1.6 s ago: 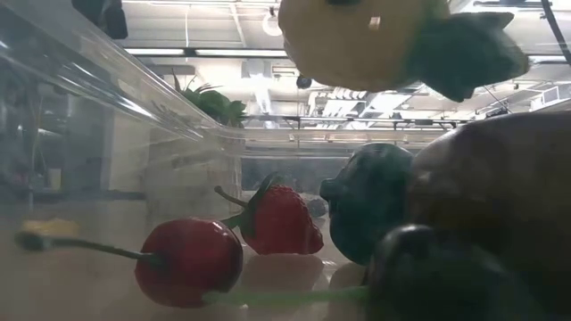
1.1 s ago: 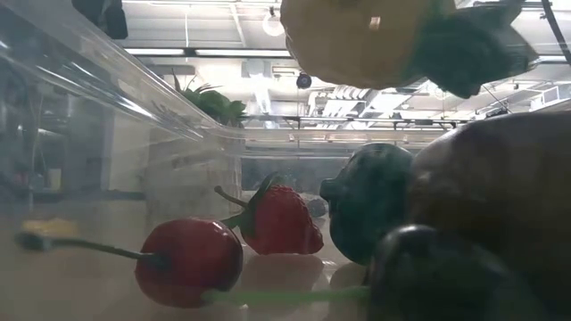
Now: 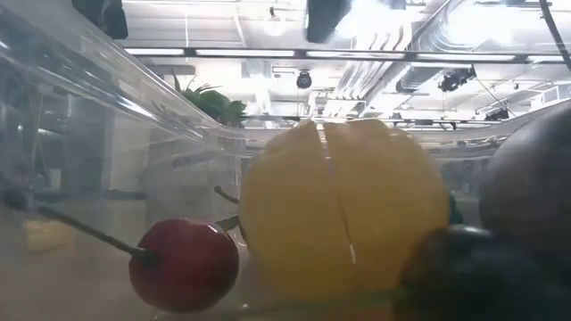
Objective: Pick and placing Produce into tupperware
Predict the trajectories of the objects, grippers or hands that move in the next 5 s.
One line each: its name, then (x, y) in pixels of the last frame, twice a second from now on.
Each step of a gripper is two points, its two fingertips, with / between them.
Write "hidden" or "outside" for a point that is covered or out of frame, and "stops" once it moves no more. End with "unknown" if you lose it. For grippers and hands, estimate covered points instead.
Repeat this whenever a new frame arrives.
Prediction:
robot's left gripper: outside outside outside outside (127, 13)/(125, 2) (148, 6)/outside (152, 6)/outside (152, 8)/outside (151, 9)/outside (145, 11)/(144, 1) (145, 11)/(143, 1)
robot's right gripper: outside/(315, 33) outside (318, 4)/(324, 24) (319, 45)/(320, 51) (359, 82)/(360, 88) (373, 123)/(375, 133) (327, 124)/(333, 134) (324, 150)/(323, 159) (323, 160)/(320, 166) (316, 158)/(314, 163) (309, 164)/(307, 169)

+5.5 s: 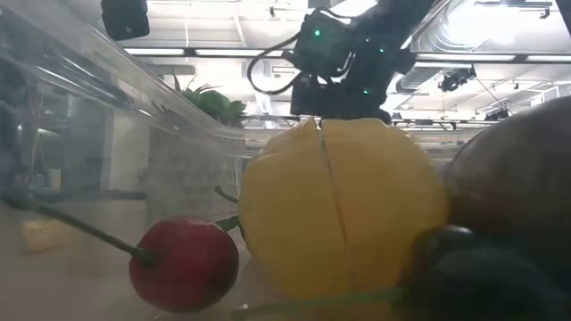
robot's right gripper: (318, 192)/(314, 193) (319, 203)/(314, 203) (316, 206)/(310, 206) (316, 206)/(310, 206) (316, 208)/(310, 207) (313, 211)/(308, 209) (317, 212)/(313, 211) (315, 212)/(313, 211) (298, 194)/(297, 195) (305, 180)/(303, 182) (304, 140)/(302, 143)

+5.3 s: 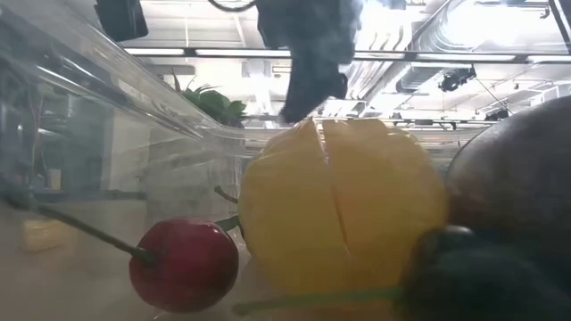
toy blackberry: (291, 113) (287, 69) hidden hidden (294, 45) (305, 62) (291, 110) (254, 172) (225, 222) stops
robot's left gripper: (129, 17)/(125, 7) (126, 18)/(122, 8) (122, 19)/(118, 9) (122, 19)/(118, 9) (122, 19)/(118, 9) (120, 16)/(116, 6) (119, 14)/(114, 3) outside outside outside outside
robot's right gripper: (290, 111)/(293, 118) (277, 61)/(288, 74) outside outside outside (296, 30)/(321, 46) (312, 58)/(337, 72) (273, 52)/(327, 83) (254, 67)/(290, 82) (302, 77)/(322, 80) (357, 30)/(372, 36)

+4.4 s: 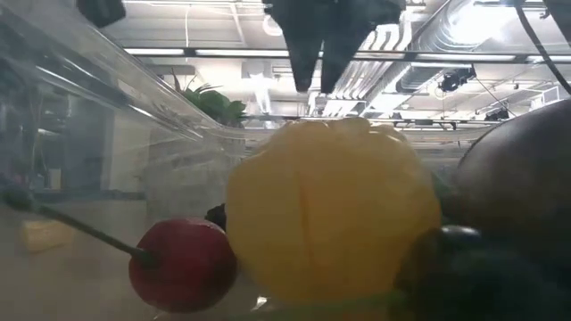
robot's right gripper: (304, 90)/(325, 92) (340, 32)/(355, 38) (368, 36)/(384, 49) (399, 71)/(409, 80) (392, 49)/(406, 64) (380, 30)/(397, 48) (383, 27)/(401, 45) (381, 27)/(399, 46) (382, 29)/(400, 47) (386, 33)/(404, 50) (389, 35)/(406, 52)

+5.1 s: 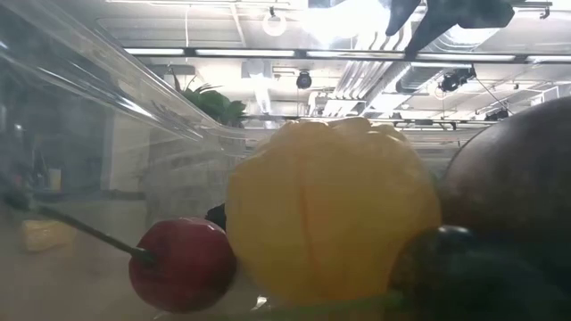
reddish toy grape bunch: hidden hidden hidden hidden hidden hidden (296, 7) (298, 21) hidden hidden hidden
robot's left gripper: outside outside outside outside outside outside outside (291, 1)/outside (294, 11)/outside outside outside
robot's right gripper: (389, 35)/(406, 52) (392, 36)/(404, 52) (395, 36)/(402, 51) outside outside outside outside outside outside outside outside

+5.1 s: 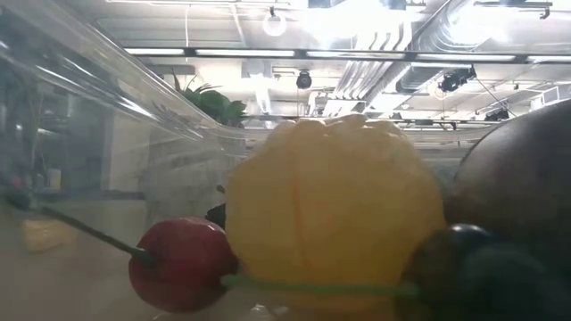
robot's left gripper: outside outside outside outside outside outside (187, 15)/(187, 14) (175, 37)/(175, 36) (173, 40)/(173, 40) stops
robot's right gripper: outside outside outside/(353, 19) (328, 50)/(334, 67) (377, 76)/(378, 89) (386, 69)/(384, 76) (382, 105)/(377, 109) (382, 129)/(377, 133) (364, 138)/(359, 142) (356, 138)/(344, 143) (339, 161)/(325, 164)

